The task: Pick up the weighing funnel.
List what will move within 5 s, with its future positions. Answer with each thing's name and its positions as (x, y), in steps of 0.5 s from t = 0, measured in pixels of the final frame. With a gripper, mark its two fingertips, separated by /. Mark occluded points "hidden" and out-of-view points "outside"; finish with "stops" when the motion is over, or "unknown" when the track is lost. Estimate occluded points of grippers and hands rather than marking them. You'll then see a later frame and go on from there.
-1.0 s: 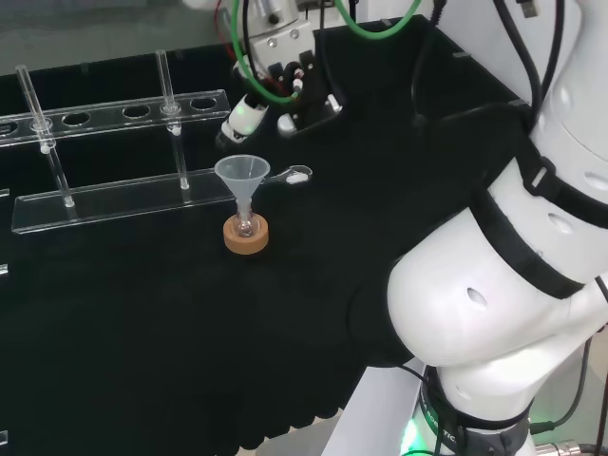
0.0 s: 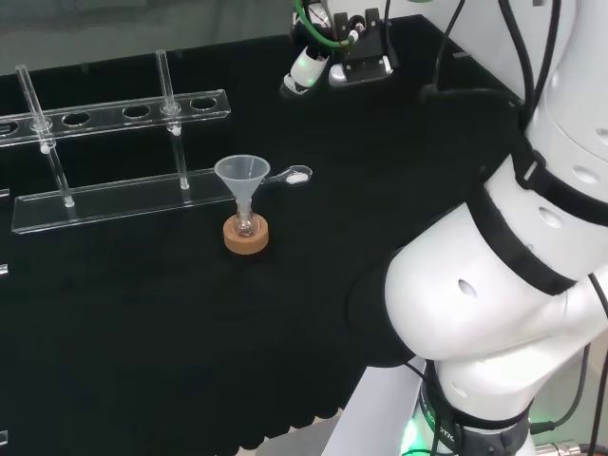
robot gripper: (286, 95)/(296, 86) (303, 108)/(311, 98) (310, 131)/(317, 120) (304, 152)/(310, 141) (298, 169)/(305, 157) (296, 181)/(302, 168) (295, 186)/(301, 173) (295, 188)/(301, 174) stops

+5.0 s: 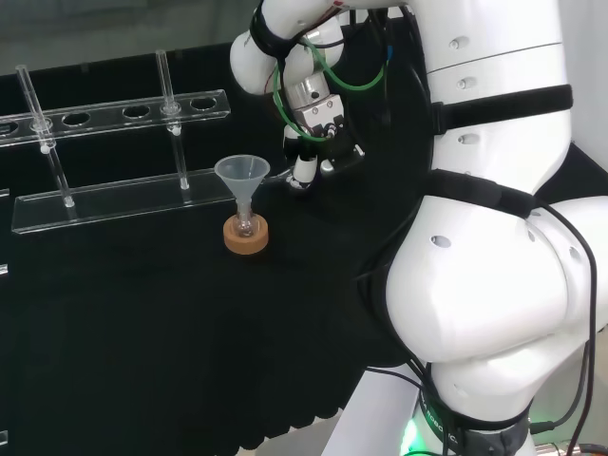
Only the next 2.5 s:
clear glass weighing funnel with white powder: (289, 176) (289, 177) (290, 177) (292, 177) (295, 169) (298, 153)
robot gripper: (296, 191)/(300, 179) (296, 190)/(299, 180) (298, 189)/(301, 179) (300, 187)/(303, 178) (305, 180)/(308, 170) (310, 163)/(313, 154)

